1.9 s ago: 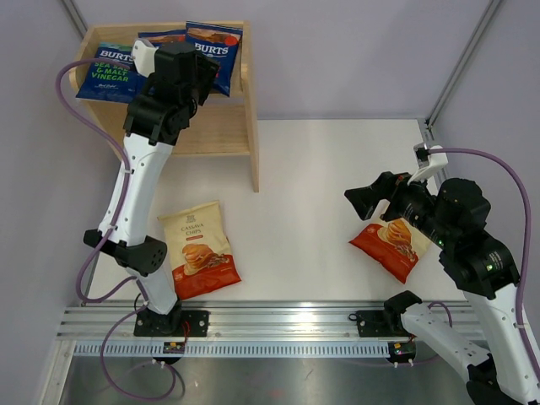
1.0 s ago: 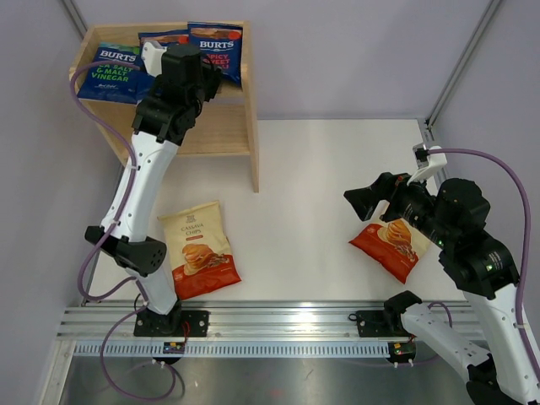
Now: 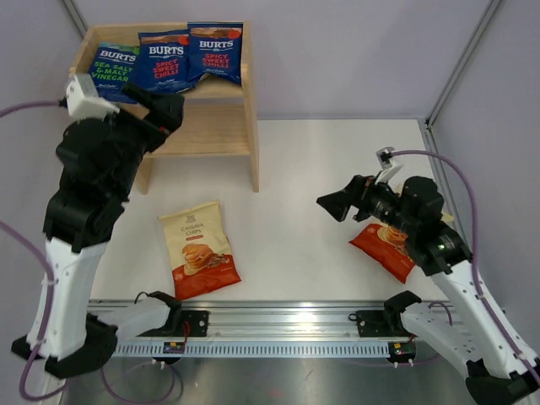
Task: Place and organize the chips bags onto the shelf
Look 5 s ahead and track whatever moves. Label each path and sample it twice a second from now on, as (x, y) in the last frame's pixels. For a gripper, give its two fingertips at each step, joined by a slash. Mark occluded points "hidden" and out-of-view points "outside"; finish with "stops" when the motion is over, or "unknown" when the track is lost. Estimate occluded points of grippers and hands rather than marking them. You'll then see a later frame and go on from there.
cream and red cassava chips bag: (199, 250) (199, 250) (198, 250) (194, 250) (209, 242) (244, 214) (270, 179) (274, 153) (274, 142) (281, 142) (280, 143)
robot's left gripper: (154, 118)/(179, 95) (138, 224)/(166, 214) (135, 233)/(164, 222) (135, 234)/(165, 222) (142, 231)/(172, 221) (178, 234)/(202, 226) (230, 238)/(239, 230) (246, 217)/(245, 225) (253, 198)/(256, 206) (258, 185)/(262, 191) (253, 181)/(256, 189)
robot's right gripper: (318, 199)/(339, 194) (260, 247)/(276, 251) (224, 262)/(236, 265) (223, 263)/(223, 263) (241, 257)/(241, 257) (279, 232)/(279, 232) (303, 210)/(303, 210) (293, 193)/(293, 193) (287, 190)/(287, 190) stops

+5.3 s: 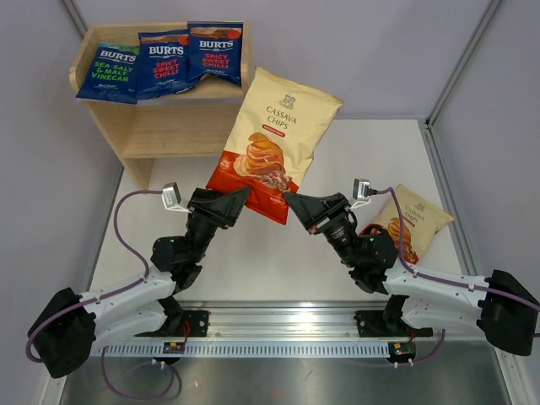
cream and red cassava chips bag: (274, 145) (267, 151) (247, 172) (228, 190) (202, 191) (180, 167) (181, 146) (164, 129) (155, 122) stops
robot's left gripper: (248, 181)/(249, 186) (239, 185)/(239, 189) (220, 205)/(221, 209) (207, 226)/(211, 224) (188, 220)/(193, 217) (166, 204)/(170, 201) (178, 178)/(184, 173) (150, 149)/(152, 142) (146, 146)/(147, 140) (140, 144)/(141, 137) (137, 155)/(140, 136)
robot's right gripper: (286, 192)/(286, 192) (282, 199)/(282, 198) (340, 197)/(342, 193) (342, 196)/(356, 198) (343, 196)/(357, 198) (340, 196)/(355, 198) (336, 197)/(349, 199) (330, 199)/(346, 201) (341, 200)/(354, 201) stops

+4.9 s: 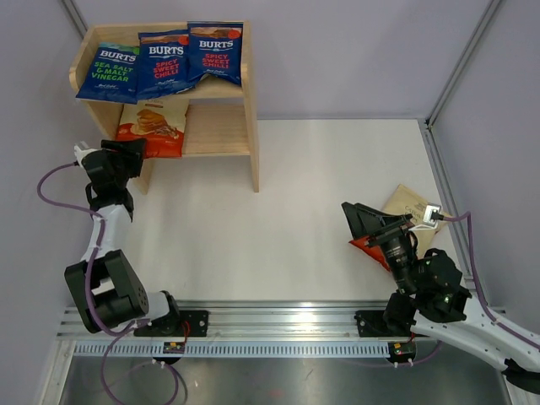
cream and red cassava chips bag: (402, 233) (402, 233) (402, 233) (401, 233) (397, 230) (382, 219) (372, 216) (374, 195) (358, 171) (350, 161) (343, 158)
robot's left gripper: (141, 153)/(142, 140) (131, 177)/(138, 149) (116, 175)/(133, 150) (198, 211)/(225, 209) (193, 220)/(221, 223) (194, 220)/(221, 224) (229, 232)/(248, 228) (287, 233)/(302, 237) (328, 201)/(338, 211) (327, 193)/(337, 205) (334, 205)/(339, 222)
robot's right gripper: (344, 202)/(356, 203) (315, 195)/(342, 198) (356, 196)/(381, 211) (424, 223)/(436, 251) (412, 226)/(420, 251) (399, 233)/(399, 235) (393, 226)/(393, 226) (394, 199)/(394, 199) (382, 175)/(382, 175) (377, 170)/(377, 170) (375, 167)/(375, 167)

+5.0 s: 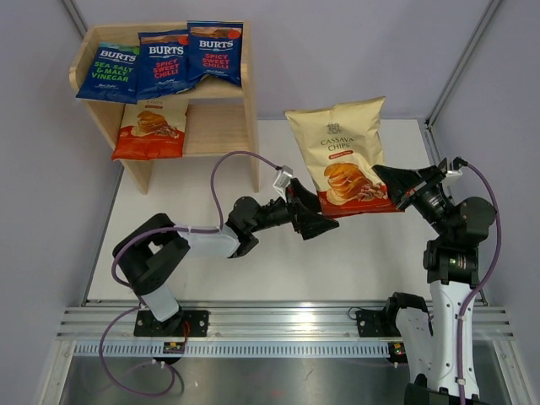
cream and red cassava chips bag: (343, 158) (338, 155) (329, 155) (330, 173) (347, 167) (354, 152) (356, 136) (340, 142) (331, 144) (318, 154) (282, 177)
robot's left gripper: (334, 204)/(338, 221) (337, 201)/(337, 207) (325, 204)/(324, 209) (312, 221)/(308, 229) (314, 214)/(313, 221) (294, 192)/(294, 213) (297, 183)/(298, 211) (309, 177)/(312, 196) (298, 176)/(300, 198) (294, 181)/(296, 188) (254, 212)/(256, 219)
robot's right gripper: (375, 167)/(375, 167) (374, 162)/(374, 162) (363, 162)/(363, 164) (351, 190)/(351, 178) (348, 186)/(348, 184) (356, 166)/(355, 165) (357, 150)/(356, 150) (341, 152)/(340, 152) (333, 154)/(332, 154) (330, 162)/(329, 162) (350, 169)/(354, 171)

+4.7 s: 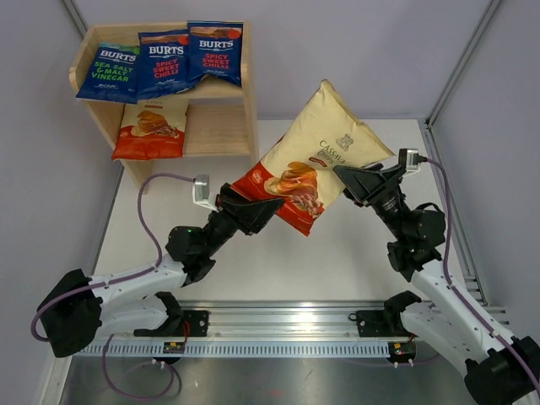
cream and red cassava chips bag: (310, 160) (257, 191) (223, 210) (195, 199) (193, 174) (200, 153) (209, 137) (215, 128) (218, 124) stops
robot's left gripper: (280, 190)/(282, 198) (234, 222)/(236, 228) (204, 241)/(211, 238) (179, 233)/(185, 229) (180, 203)/(187, 197) (192, 185)/(199, 178) (201, 161)/(206, 153) (212, 145)/(217, 136) (215, 144)/(219, 134) (210, 155)/(223, 132) (190, 162)/(208, 142)
robot's right gripper: (337, 166)/(329, 165) (357, 173)/(370, 181) (355, 181)/(371, 189) (357, 183)/(374, 190) (359, 184)/(376, 191) (375, 187)/(390, 191) (378, 190)/(393, 194) (380, 191)/(395, 194) (379, 191)/(393, 195) (377, 191)/(392, 195) (344, 187)/(370, 191)

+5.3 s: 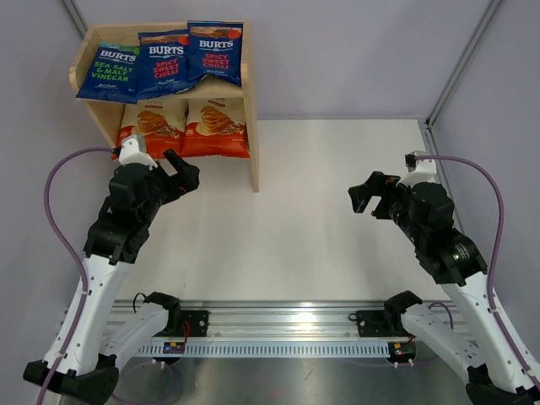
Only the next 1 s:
robot's left gripper: (168, 181)/(196, 168) (154, 218)/(187, 216) (148, 222)/(182, 219)
robot's right gripper: (351, 189)/(381, 191) (367, 198)/(401, 200) (367, 206)/(400, 208)

